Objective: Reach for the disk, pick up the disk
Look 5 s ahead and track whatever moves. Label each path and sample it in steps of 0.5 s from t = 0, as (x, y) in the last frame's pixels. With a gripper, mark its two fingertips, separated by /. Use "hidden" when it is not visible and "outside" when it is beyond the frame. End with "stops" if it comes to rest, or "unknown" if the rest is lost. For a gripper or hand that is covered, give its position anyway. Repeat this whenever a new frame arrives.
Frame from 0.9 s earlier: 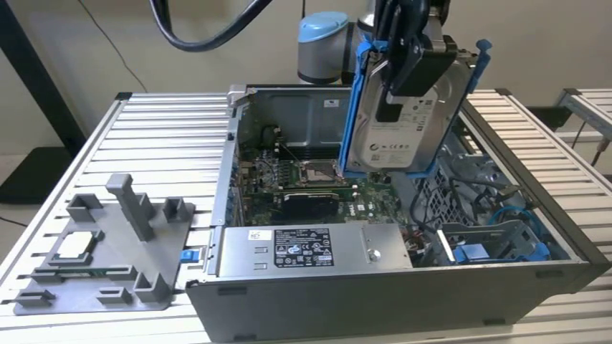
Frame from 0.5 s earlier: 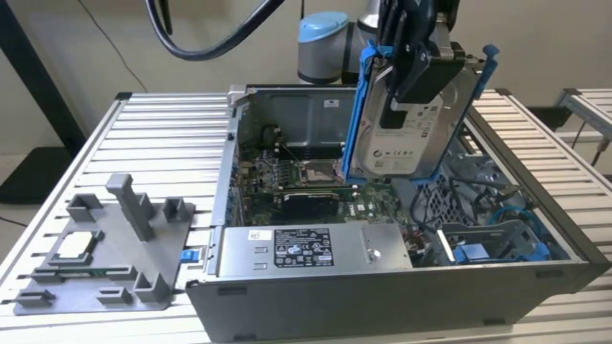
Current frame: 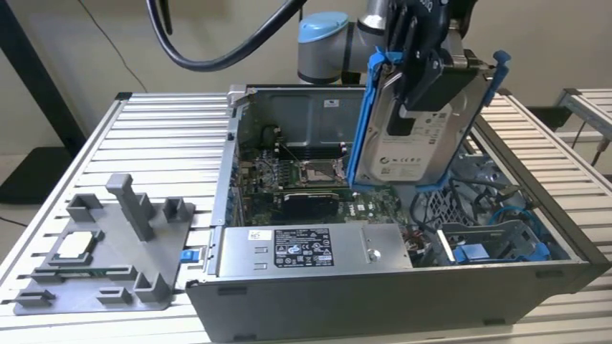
hard disk in blue caddy: (420, 123) (427, 129) (436, 135) (449, 141) (464, 147) (479, 151) (495, 154) (509, 158) (523, 161) (539, 164) (555, 167)
gripper: (391, 126)/(391, 126) (398, 132)/(398, 132) (407, 139)/(407, 139) (418, 146)/(418, 146) (432, 153)/(432, 153) (448, 155)/(448, 155) (464, 157)/(464, 157) (480, 160)/(480, 160) (494, 164)/(494, 164) (509, 167)/(509, 167) (525, 170)/(525, 170)

